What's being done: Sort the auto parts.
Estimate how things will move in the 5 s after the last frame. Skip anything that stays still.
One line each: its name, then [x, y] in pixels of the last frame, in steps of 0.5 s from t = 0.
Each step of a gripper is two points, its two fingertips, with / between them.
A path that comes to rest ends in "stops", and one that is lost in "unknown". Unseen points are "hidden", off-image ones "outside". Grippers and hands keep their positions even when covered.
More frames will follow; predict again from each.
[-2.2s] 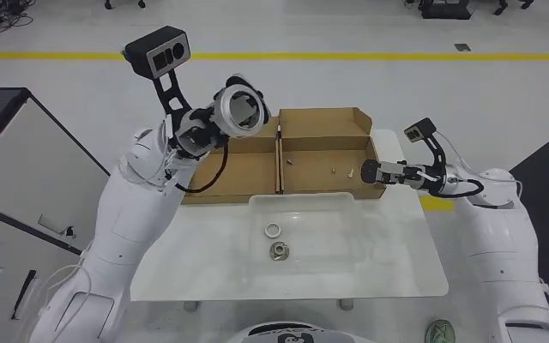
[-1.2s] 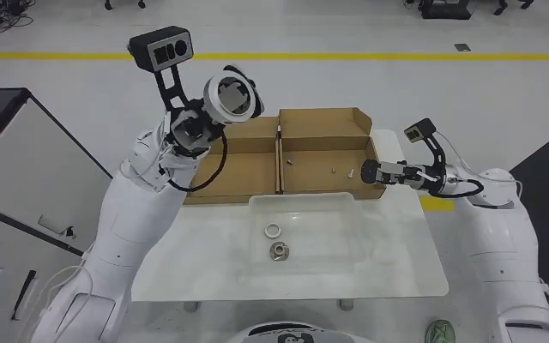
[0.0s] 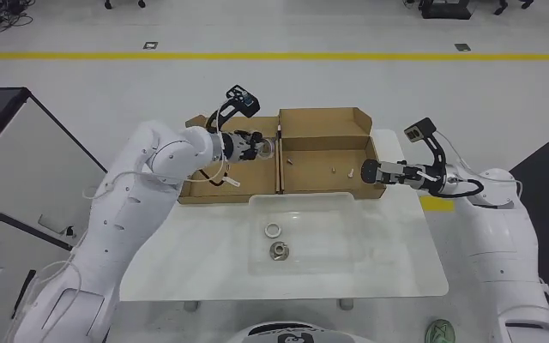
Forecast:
white ring: [265, 148] [262, 159] [258, 171] [257, 172] [252, 174] [252, 175] [251, 177] [250, 178] [250, 178] hidden hidden
robot's left gripper: [261, 144]/[261, 145] [252, 156]/[253, 156] [255, 166]/[255, 167] [253, 168]/[254, 169] [249, 170]/[249, 171] [248, 175]/[249, 175] [237, 152]/[259, 177] [244, 122]/[270, 152] [267, 127]/[291, 166] [277, 166]/[297, 213] [281, 173]/[300, 222]

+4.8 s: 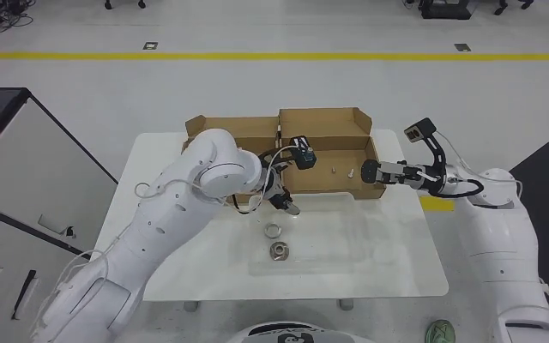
robot's left gripper: [277, 167]/[297, 215] [282, 193]/[297, 243] [277, 202]/[290, 250] [274, 211]/[285, 258] [275, 214]/[286, 260] [273, 214]/[285, 260] [272, 220]/[284, 265] [275, 233]/[281, 257] [274, 236]/[279, 258] [276, 239]/[280, 258] [279, 242]/[280, 248]

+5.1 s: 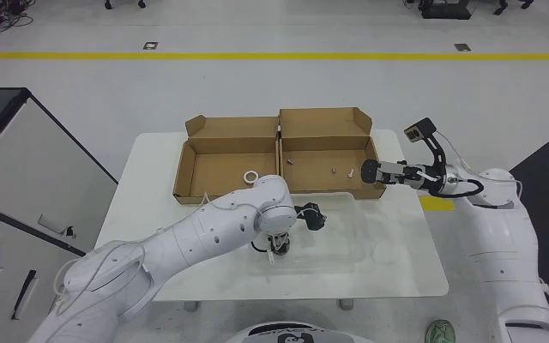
metal flange with holes: [280, 246] [286, 244] [294, 235] [297, 220] [297, 196] [285, 173] [267, 166] [252, 163] [253, 158] [255, 153] [190, 111]
robot's left gripper: [278, 242]/[280, 247] [284, 240]/[285, 245] [295, 228]/[296, 234] [293, 226]/[294, 232] [298, 189]/[299, 194] [287, 166]/[285, 171] [271, 157]/[264, 163] [260, 157]/[250, 164] [261, 152]/[256, 158] [258, 149]/[253, 155] [198, 107]/[186, 112]

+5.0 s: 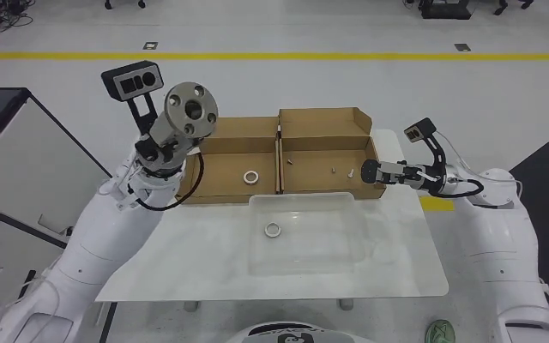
metal flange with holes: [190, 111] [188, 113] [204, 124] [214, 136] [194, 131] [239, 144] [171, 121] [186, 121] [252, 135] [275, 144] [267, 150]
robot's left gripper: [198, 107]/[186, 112] [180, 105]/[164, 109] [228, 124]/[220, 130] [199, 128]/[183, 134] [172, 114]/[155, 120] [246, 139]/[238, 146] [170, 111]/[154, 117] [176, 112]/[159, 118] [262, 133]/[259, 137] [276, 144]/[278, 147] [256, 145]/[259, 148]

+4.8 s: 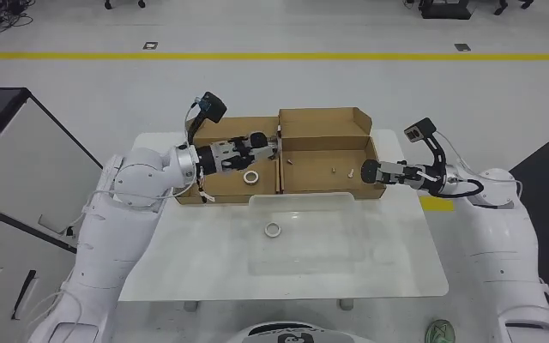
metal flange with holes: [275, 147] [257, 154] [238, 162] [237, 167] [236, 170] [234, 171] [233, 171] [232, 171] hidden hidden hidden
robot's left gripper: [269, 145]/[271, 148] [244, 146]/[248, 149] [234, 159]/[238, 161] [233, 170]/[236, 172] [233, 166]/[236, 168] [230, 167]/[234, 170] [218, 155]/[246, 174] [231, 130]/[260, 154] [260, 157]/[287, 196] [264, 164]/[291, 204] [274, 190]/[291, 241]

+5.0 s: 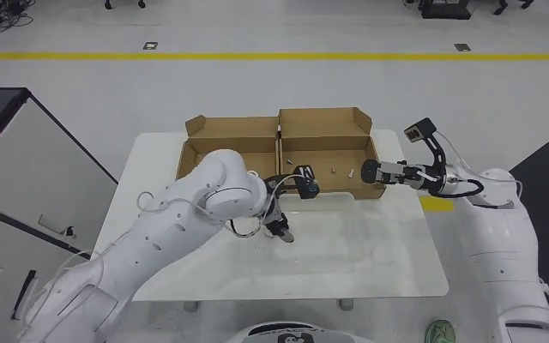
robot's left gripper: [275, 191]/[291, 242] [278, 200]/[288, 250] [273, 217]/[277, 241] [271, 210]/[276, 232] [273, 212]/[279, 233] [272, 202]/[284, 244] [271, 208]/[281, 248] [270, 215]/[276, 237] stops

